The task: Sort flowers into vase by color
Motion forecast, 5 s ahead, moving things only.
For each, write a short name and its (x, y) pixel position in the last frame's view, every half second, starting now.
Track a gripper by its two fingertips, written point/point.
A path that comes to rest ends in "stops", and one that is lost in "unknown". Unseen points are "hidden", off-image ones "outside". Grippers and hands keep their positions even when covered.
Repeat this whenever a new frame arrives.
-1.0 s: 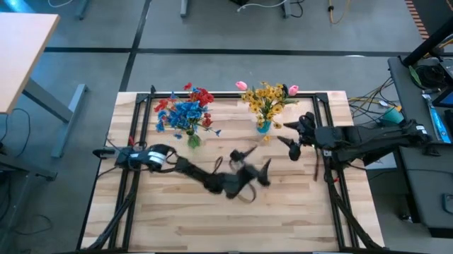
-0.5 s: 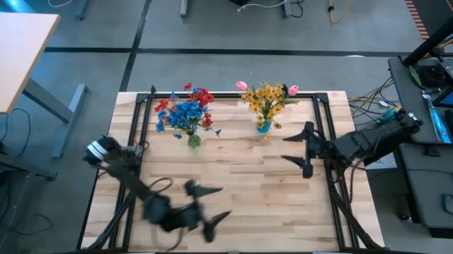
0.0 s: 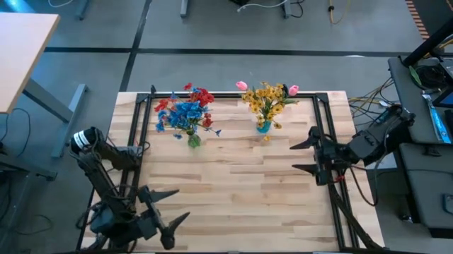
robot's left gripper: (180, 191)/(190, 212) (168, 173)/(173, 195) (155, 174)/(150, 194) (155, 198)/(141, 216) (165, 195)/(148, 206) (155, 193)/(136, 200) (150, 189)/(132, 197) (179, 167)/(170, 182) (178, 166)/(169, 181) (176, 162)/(168, 177) (177, 159)/(170, 174)
robot's right gripper: (291, 165)/(289, 149) (286, 162)/(286, 147) (282, 159)/(284, 145) (282, 154)/(285, 141) (282, 152)/(286, 139) (282, 152)/(286, 140) (282, 152)/(286, 140) (286, 144)/(291, 132) (297, 139)/(301, 127) (303, 136)/(306, 125) (293, 145)/(296, 135)

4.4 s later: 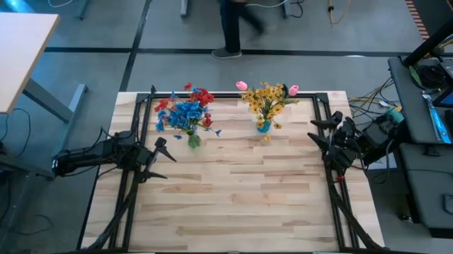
robot's right gripper: (304, 136)/(306, 125) (295, 143)/(298, 132) (290, 148)/(294, 137) (290, 148)/(294, 138) (290, 148)/(293, 138) (290, 136)/(295, 128) (286, 156)/(285, 144) stops

